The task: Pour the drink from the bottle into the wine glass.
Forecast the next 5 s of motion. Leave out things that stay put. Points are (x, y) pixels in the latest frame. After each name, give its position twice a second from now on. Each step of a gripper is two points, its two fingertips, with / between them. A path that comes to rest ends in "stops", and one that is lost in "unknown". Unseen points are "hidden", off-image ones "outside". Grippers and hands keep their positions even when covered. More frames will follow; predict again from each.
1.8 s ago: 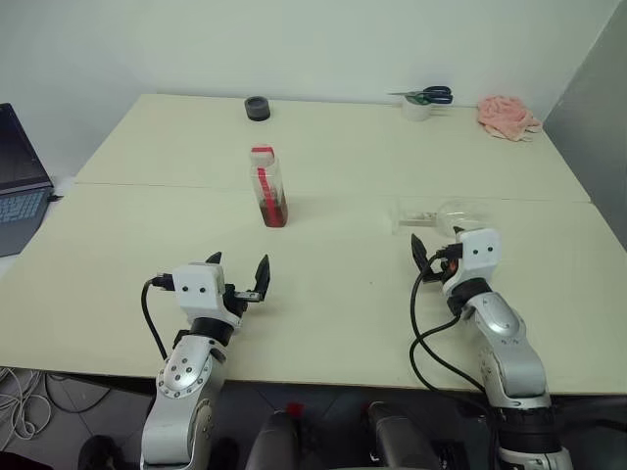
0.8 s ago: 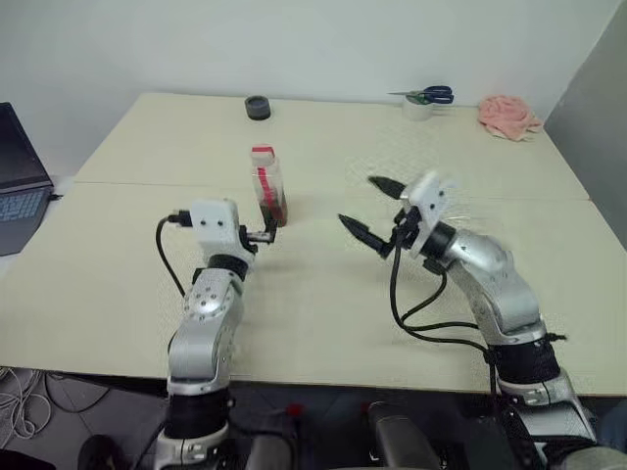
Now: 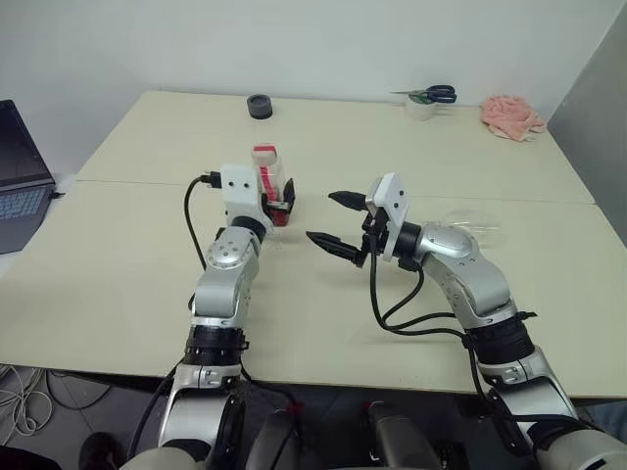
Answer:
clear bottle with red stripe: (269, 188) (269, 188) (277, 187) (309, 214) (324, 226) (335, 231) (342, 230) (344, 224) (345, 223) (350, 229) (350, 230)
white bottle cap with red stripe: (263, 153) (263, 153) (273, 152) (310, 176) (329, 187) (340, 193) (346, 193) (347, 187) (350, 186) (355, 191) (354, 192)
left gripper: (249, 176)/(291, 178) (256, 165)/(298, 166) (261, 166)/(289, 166) (296, 190)/(325, 199) (313, 199)/(345, 212) (325, 206)/(354, 221) (331, 207)/(359, 223) (332, 203)/(359, 218) (334, 202)/(362, 216) (341, 205)/(370, 220) (340, 205)/(368, 220)
right gripper: (306, 232)/(328, 195) (309, 236)/(331, 200) (316, 216)/(343, 183) (303, 197)/(330, 170) (302, 186)/(318, 171) (316, 206)/(323, 179) (325, 211)/(337, 176) (324, 197)/(354, 168) (323, 191)/(349, 172) (334, 200)/(343, 181) (334, 201)/(347, 166)

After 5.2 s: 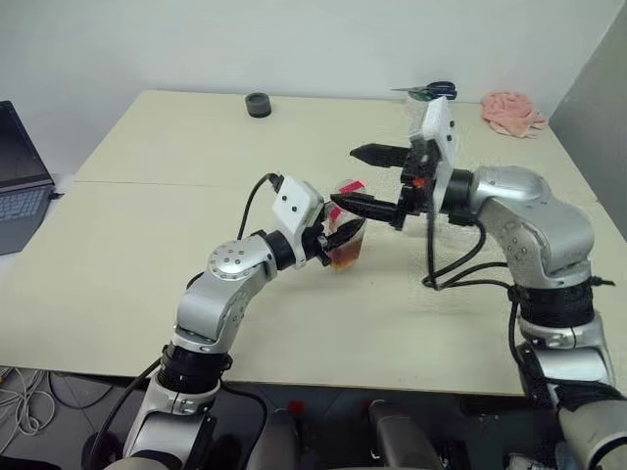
clear bottle with red stripe: (347, 228) (347, 227) (347, 226) (360, 227) (348, 228) (349, 228) stops
white bottle cap with red stripe: (352, 190) (352, 189) (352, 189) (365, 189) (353, 191) (354, 191) (361, 192) (361, 192) (358, 193) (358, 193) hidden
left gripper: (337, 204)/(364, 218) (337, 203)/(364, 218) (337, 203)/(363, 217) (350, 202)/(380, 219) (339, 204)/(367, 220) (340, 204)/(369, 221) stops
right gripper: (330, 197)/(350, 153) (330, 194)/(350, 166) (330, 191)/(350, 176) (357, 205)/(355, 176) (355, 217)/(354, 174) (331, 202)/(348, 160) (326, 191)/(356, 156) (327, 191)/(358, 157) (342, 199)/(369, 163) (351, 208)/(374, 170) (354, 219)/(373, 177)

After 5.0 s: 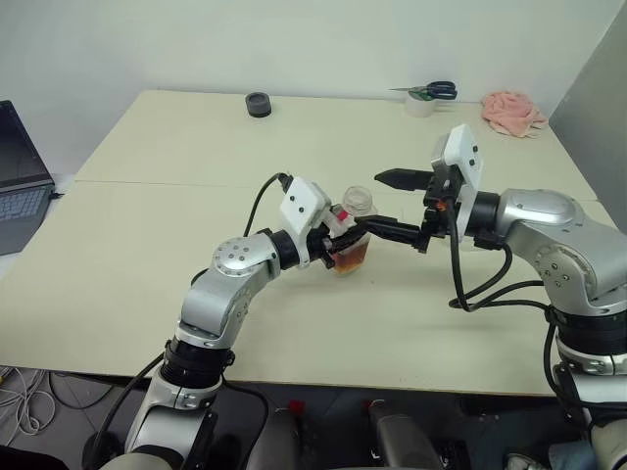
clear bottle with red stripe: (353, 231) (327, 211) (246, 196) (197, 200) (186, 203) (184, 205) (183, 205) (179, 206) (178, 207) (177, 207) (165, 209)
white bottle cap with red stripe: hidden (276, 267) (286, 260) (288, 258) (288, 258) (288, 258) (287, 258) (284, 258) (283, 258) (282, 258) (277, 260)
clear wine glass: (446, 221) (446, 221) (446, 221) (446, 221) (446, 221) hidden hidden (443, 225) (441, 226) (438, 218) (363, 152)
left gripper: (343, 205)/(372, 222) (311, 188)/(343, 198) (226, 176)/(259, 180) (173, 181)/(207, 181) (162, 194)/(199, 195) (163, 223)/(205, 229) (206, 260)/(243, 270) (285, 249)/(313, 278) (302, 246)/(328, 279) (296, 243)/(324, 276) (271, 246)/(302, 276)
right gripper: (354, 219)/(373, 177) (358, 204)/(383, 167) (348, 218)/(369, 178) (306, 238)/(327, 198) (300, 237)/(323, 199) (308, 233)/(330, 195) (347, 225)/(363, 196) (398, 227)/(399, 212) (418, 236)/(415, 210) (415, 227)/(413, 210) (337, 179)/(344, 175)

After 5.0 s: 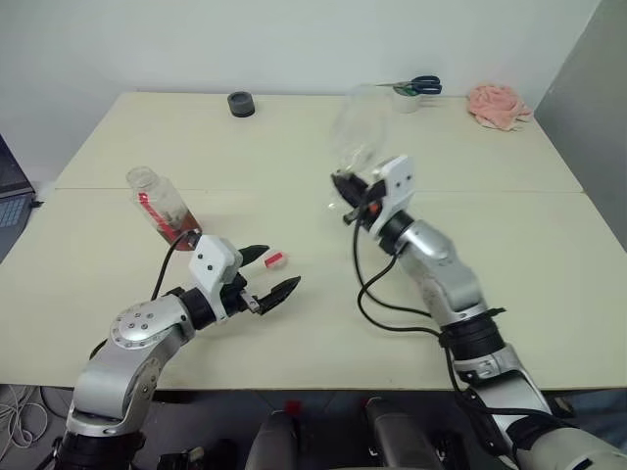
clear bottle with red stripe: (165, 210) (167, 209) (168, 209) (168, 209) (170, 208) (170, 208) (170, 208) (170, 208) (171, 208) (178, 202) (247, 118)
white bottle cap with red stripe: (276, 260) (276, 260) (276, 260) (276, 260) (279, 259) (279, 259) (279, 259) (279, 259) (279, 259) (280, 259) (293, 256)
clear wine glass: (357, 147) (328, 188) (314, 209) (317, 209) (320, 209) (320, 209) (320, 209) (320, 209) (320, 209) (322, 208) (340, 207)
left gripper: (269, 247)/(301, 276) (251, 251)/(285, 278) (236, 253)/(273, 277) (216, 253)/(256, 271) (166, 247)/(213, 256) (131, 218)/(185, 228) (133, 202)/(185, 212) (137, 186)/(187, 192) (144, 180)/(192, 184) (156, 180)/(191, 182) (233, 98)/(270, 107)
right gripper: (331, 175)/(338, 172) (315, 212)/(321, 209) (311, 237)/(319, 230) (326, 257)/(344, 232) (350, 241)/(366, 201) (334, 177)/(343, 125) (326, 169)/(338, 120) (320, 164)/(335, 118) (317, 165)/(334, 119) (326, 174)/(345, 130) (398, 227)/(423, 187)

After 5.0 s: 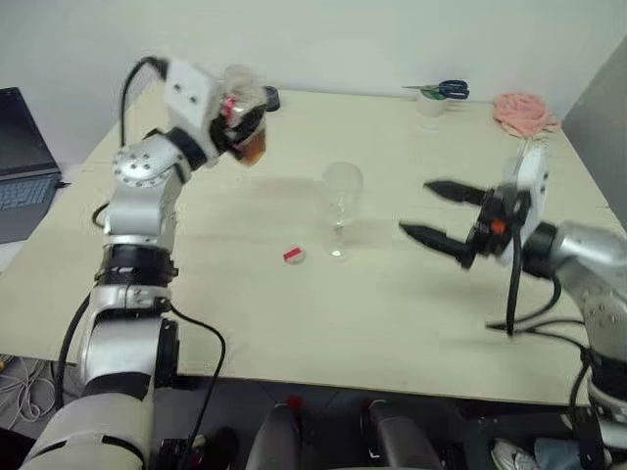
clear bottle with red stripe: (244, 117) (286, 132) (280, 139) (285, 141) (291, 140) (291, 136) (289, 135) (288, 132) (289, 124) (287, 117) (288, 109)
white bottle cap with red stripe: (294, 256) (281, 258) stops
clear wine glass: (341, 207) (324, 207) stops
left gripper: (228, 98)/(266, 105) (304, 104)/(325, 132) (312, 113)/(318, 148) (317, 119)/(315, 158) (322, 125)/(313, 163) (323, 123)/(313, 160) (321, 123)/(311, 160) (319, 121)/(310, 158) (320, 115)/(308, 151) (317, 107)/(304, 144) (319, 102)/(303, 138)
right gripper: (399, 224)/(423, 184) (386, 262)/(415, 225) (390, 251)/(422, 214) (398, 242)/(431, 209) (395, 226)/(430, 181) (391, 230)/(426, 185) (388, 229)/(422, 186) (387, 226)/(421, 183) stops

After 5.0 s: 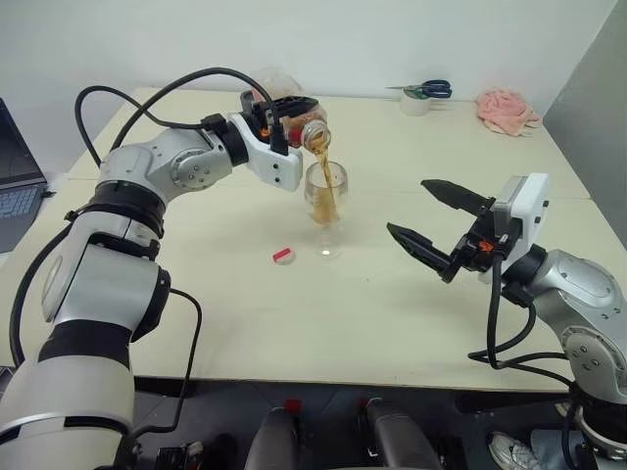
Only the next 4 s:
clear bottle with red stripe: (288, 109) (288, 99) (287, 98) (277, 97) (219, 140) (159, 182) (167, 194) (171, 199) (171, 199)
left gripper: (319, 102)/(303, 138) (319, 93)/(302, 129) (318, 92)/(301, 128) (308, 68)/(303, 116) (219, 111)/(241, 133) (128, 160)/(166, 158) (138, 173)/(174, 170) (134, 182)/(186, 180) (124, 190)/(173, 193)
right gripper: (386, 224)/(420, 181) (386, 225)/(420, 182) (386, 223)/(420, 181) (381, 218)/(415, 174) (334, 207)/(362, 163) (280, 204)/(302, 161) (283, 198)/(306, 156) (285, 193)/(310, 151) (304, 182)/(328, 143)

